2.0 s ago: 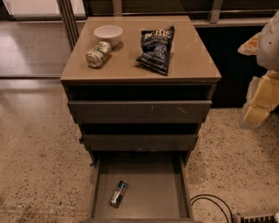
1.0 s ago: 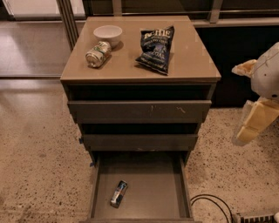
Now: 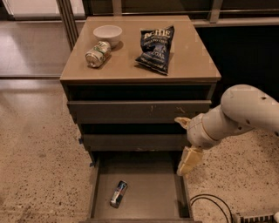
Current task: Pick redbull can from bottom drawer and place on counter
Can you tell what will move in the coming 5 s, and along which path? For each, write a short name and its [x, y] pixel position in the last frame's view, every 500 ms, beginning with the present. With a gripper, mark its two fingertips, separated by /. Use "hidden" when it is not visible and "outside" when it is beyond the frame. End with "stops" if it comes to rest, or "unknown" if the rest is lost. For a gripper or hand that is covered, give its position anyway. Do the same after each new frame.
robot gripper: [175, 120]/[180, 175] [157, 135]/[173, 184] [150, 143]/[171, 189] [145, 144]/[168, 189] [144, 146]/[169, 186] [144, 149]/[172, 182] [142, 152]/[173, 180] [141, 154]/[173, 181] [134, 160]/[167, 184] [124, 167]/[158, 187] [119, 171]/[153, 188]

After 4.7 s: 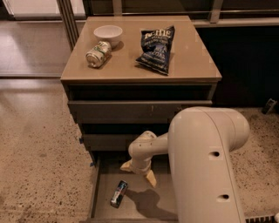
blue and silver Red Bull can: [119, 194] [119, 194] [119, 194] [119, 194] [119, 194] [119, 194] [119, 194] [121, 198] [122, 199] [124, 197] [126, 192]
robot gripper: [121, 169]/[155, 186] [119, 172]/[152, 189] [116, 176]/[148, 193] [112, 180]/[144, 197] [109, 185]/[140, 201] [110, 186]/[138, 201] [111, 188]/[135, 201] [116, 192]/[130, 200] [119, 195]/[129, 199] [120, 192]/[131, 197] [122, 187]/[134, 191]

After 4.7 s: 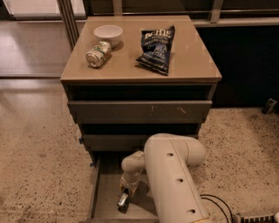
blue and silver Red Bull can: [125, 197] [127, 190] [129, 182] [131, 174] [133, 162] [136, 163] [137, 157] [138, 148] [139, 132] [143, 113] [146, 104]
robot gripper: [121, 192]/[132, 196] [122, 184]/[134, 188] [124, 176]/[136, 180] [126, 167]/[139, 171] [129, 156]/[141, 159] [131, 157]/[143, 159] [132, 151]/[144, 153] [131, 142]/[145, 143] [132, 126]/[147, 126] [135, 107]/[152, 108] [138, 98]/[156, 99]

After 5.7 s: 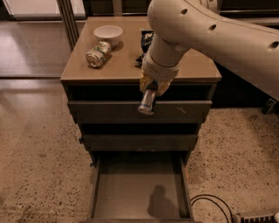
blue and silver Red Bull can: [149, 98] [144, 83] [132, 69] [120, 60] [112, 57] [114, 55] [116, 54] [119, 56] [121, 57] [118, 57] [116, 54]
robot gripper: [143, 91]/[159, 95] [138, 76]/[155, 81] [126, 61]/[143, 66] [114, 52]/[131, 58] [107, 49]/[123, 55] [108, 49]/[123, 53] [109, 49]/[125, 52] [112, 50]/[127, 54] [114, 52]/[129, 55] [108, 49]/[132, 56] [98, 43]/[143, 56]

